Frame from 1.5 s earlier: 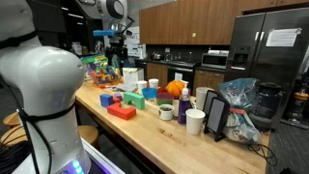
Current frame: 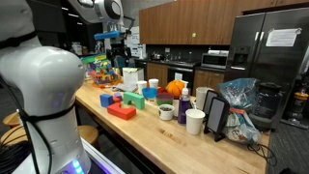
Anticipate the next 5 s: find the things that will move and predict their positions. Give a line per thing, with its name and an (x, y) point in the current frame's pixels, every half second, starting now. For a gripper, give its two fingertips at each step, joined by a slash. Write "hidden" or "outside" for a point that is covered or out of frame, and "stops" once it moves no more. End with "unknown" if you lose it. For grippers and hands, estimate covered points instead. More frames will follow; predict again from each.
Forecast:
gripper: (127, 68)/(114, 68) (128, 71)/(114, 73) (133, 75)/(118, 78) (132, 81)/(124, 82) (132, 82)/(126, 84) (137, 81)/(125, 85) (137, 81)/(124, 85) (137, 81)/(124, 85) (138, 83)/(126, 87) (136, 87)/(124, 91) (133, 92)/(122, 98)

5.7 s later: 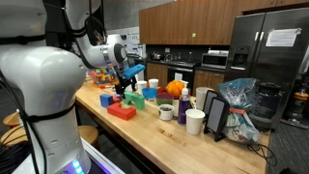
green arch block: (134, 100) (134, 100) (134, 100) (133, 100) (132, 100) (131, 97) (133, 93) (140, 92) (144, 96) (148, 100) (148, 100)
gripper: (134, 91)/(125, 98) (135, 91)/(126, 98) (135, 95)/(126, 100) (134, 98)/(130, 100) (132, 97)/(128, 100) (130, 94)/(126, 97) (132, 91)/(129, 93) (140, 90)/(136, 92) (147, 95)/(143, 97) (148, 97)/(144, 100) (150, 97)/(142, 102)

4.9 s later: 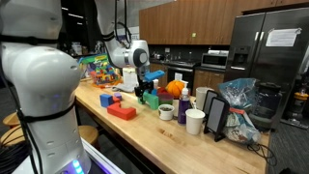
gripper: (150, 97)/(143, 102) (151, 96)/(142, 102) (152, 94)/(144, 100) (150, 90)/(142, 96) (132, 74)/(125, 80) (132, 74)/(123, 80) (131, 76)/(122, 81) (128, 81)/(121, 85) (125, 86)/(119, 90) (125, 84)/(118, 89) (126, 83)/(119, 89)

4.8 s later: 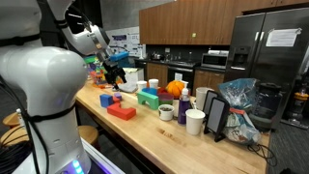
blue block: (107, 101) (107, 101) (107, 101) (107, 101) (107, 101) (106, 101) (106, 100) (108, 95) (114, 89) (120, 87) (128, 84)
gripper: (126, 83)/(118, 89) (121, 88)/(112, 93) (115, 92)/(106, 98) (114, 92)/(105, 99) (111, 99)/(103, 104) (109, 101)/(105, 104) (109, 100)/(104, 103) (111, 94)/(107, 97) (117, 89)/(113, 92) (123, 87)/(118, 90) (131, 84)/(126, 86)

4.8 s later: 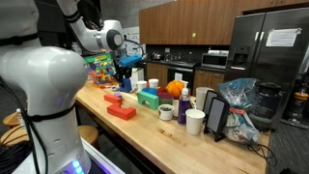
blue block: (125, 85) (132, 83) (137, 82) (142, 82) (142, 83) (143, 84) (144, 85) (142, 88) (138, 94) (140, 89) (142, 88)
gripper: (128, 85)/(123, 87) (135, 83)/(130, 85) (141, 81)/(137, 84) (144, 83)/(140, 85) (146, 83)/(142, 86) (146, 85)/(142, 87) (147, 85)/(143, 88) (143, 89)/(139, 91) (141, 93)/(136, 95) (142, 90)/(137, 92) (145, 88)/(141, 90)

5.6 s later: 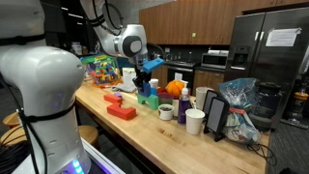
gripper: (147, 89)/(143, 92) (146, 86)/(142, 89) (145, 86)/(141, 89) (146, 84)/(142, 87) (148, 85)/(144, 87) (149, 87)/(145, 89) (150, 89)/(146, 91) (152, 88)/(145, 92) (151, 86)/(142, 91) (146, 83)/(137, 88) (136, 84)/(128, 90)

